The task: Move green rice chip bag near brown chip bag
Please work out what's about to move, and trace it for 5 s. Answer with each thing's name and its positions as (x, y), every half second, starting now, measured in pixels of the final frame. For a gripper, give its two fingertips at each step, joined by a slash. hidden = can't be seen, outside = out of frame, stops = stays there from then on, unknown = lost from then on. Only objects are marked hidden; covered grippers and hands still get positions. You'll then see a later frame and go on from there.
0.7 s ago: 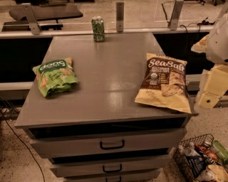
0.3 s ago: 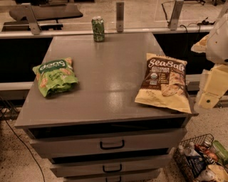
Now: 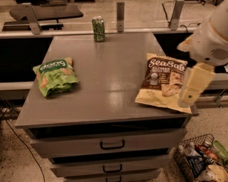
green rice chip bag: (56, 76) (56, 76) (56, 76) (56, 76) (56, 76) (56, 76) (56, 76) (56, 76) (54, 76) (54, 74) (59, 66)
robot gripper with yellow fingers: (183, 105)/(178, 48) (140, 91)/(142, 44) (117, 87)/(123, 45) (105, 89)/(112, 49) (92, 90)/(102, 54) (77, 92)/(88, 57) (66, 92)/(77, 59) (57, 90)/(69, 59) (51, 89)/(63, 63) (51, 87)/(59, 68) (55, 79)/(60, 67)

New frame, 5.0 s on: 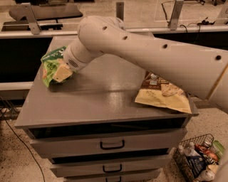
green rice chip bag: (59, 66) (66, 58) (85, 56) (109, 57) (130, 59) (133, 60) (137, 62) (134, 65) stops
robot gripper with yellow fingers: (55, 79)/(60, 67) (63, 72)/(67, 60) (83, 69)/(86, 57) (108, 69)/(110, 56) (131, 70)/(132, 57) (134, 72)/(136, 58) (138, 74)/(139, 59) (137, 77)/(143, 50) (141, 76)/(148, 42) (153, 71)/(163, 35) (170, 59)/(185, 21)

